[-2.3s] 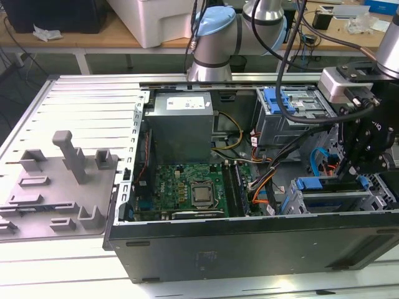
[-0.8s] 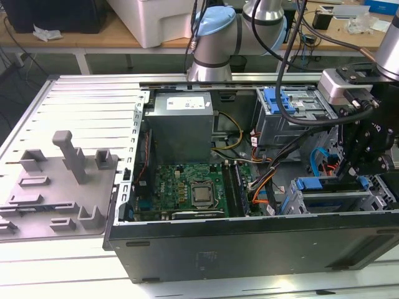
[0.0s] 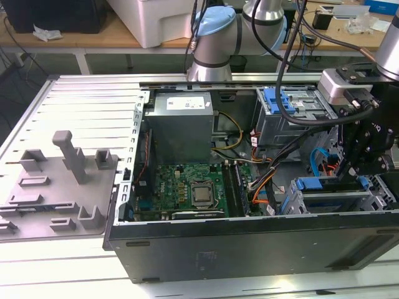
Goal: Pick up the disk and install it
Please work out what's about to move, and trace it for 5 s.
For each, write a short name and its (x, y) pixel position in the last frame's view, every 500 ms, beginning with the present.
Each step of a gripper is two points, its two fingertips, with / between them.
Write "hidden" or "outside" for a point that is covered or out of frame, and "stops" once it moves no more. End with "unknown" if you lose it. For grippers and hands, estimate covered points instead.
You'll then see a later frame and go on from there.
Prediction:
gripper: (344, 174)/(346, 177) (344, 174)/(346, 177) (344, 174)/(346, 178) (342, 170)/(349, 182) (343, 168)/(350, 181) (344, 166)/(352, 179) (346, 164)/(353, 177) (347, 162)/(355, 174) (349, 158)/(357, 171) (351, 155)/(360, 168) (352, 154)/(360, 167)

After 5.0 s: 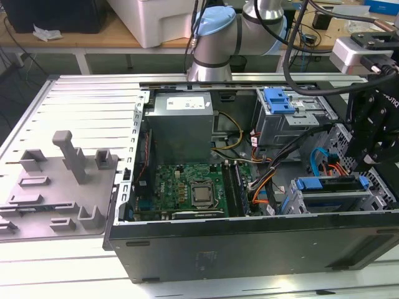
gripper: (352, 154)/(360, 167) (352, 154)/(360, 167) (352, 154)/(360, 167) (350, 153)/(359, 166) (339, 149)/(347, 161) (335, 148)/(342, 160) (335, 150)/(338, 155) (334, 151)/(337, 156) (334, 152)/(337, 157) stops

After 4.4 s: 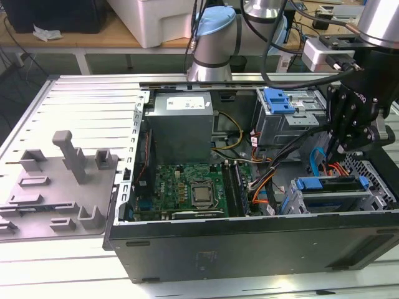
blue SATA cable connector: (330, 159) (330, 160) (330, 161) (330, 161) (330, 162) (332, 164) (333, 167) (335, 169) (337, 171) stops
gripper: (333, 153)/(336, 158) (333, 155)/(336, 159) (333, 156)/(334, 159) (333, 156)/(335, 159) (334, 157)/(336, 160) (336, 159)/(338, 162) (339, 161)/(341, 164) (342, 165)/(343, 168) stops

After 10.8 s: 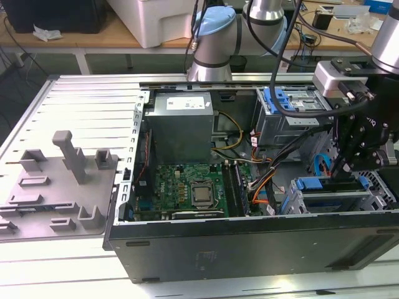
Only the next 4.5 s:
gripper: (339, 171)/(341, 174) (339, 171)/(341, 174) (339, 172)/(341, 174) (339, 172)/(340, 175) (338, 172)/(340, 175) (338, 173)/(340, 176) (338, 173)/(340, 176) (337, 174)/(339, 177) (336, 172)/(340, 180) (334, 166)/(344, 184)

